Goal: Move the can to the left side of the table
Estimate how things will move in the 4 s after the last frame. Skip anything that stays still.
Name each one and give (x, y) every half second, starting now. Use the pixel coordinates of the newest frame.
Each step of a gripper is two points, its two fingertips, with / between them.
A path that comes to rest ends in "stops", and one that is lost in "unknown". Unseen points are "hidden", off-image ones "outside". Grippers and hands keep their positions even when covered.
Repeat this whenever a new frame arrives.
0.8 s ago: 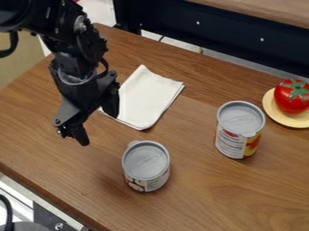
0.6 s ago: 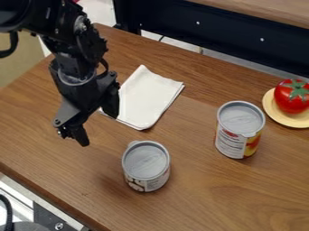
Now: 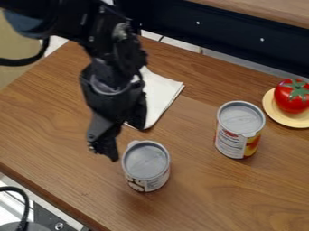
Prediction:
short white mushroom can: (146, 166) (146, 166) (146, 166) (143, 168) (123, 159) (99, 148) (78, 136) (63, 131) (58, 124)
black robot gripper: (114, 160)/(141, 128) (173, 194)/(196, 159) (187, 206)/(207, 170) (168, 201)/(187, 167) (139, 189)/(160, 157) (110, 176)/(134, 148) (86, 162)/(111, 135) (69, 159)/(95, 132) (63, 145)/(87, 118)

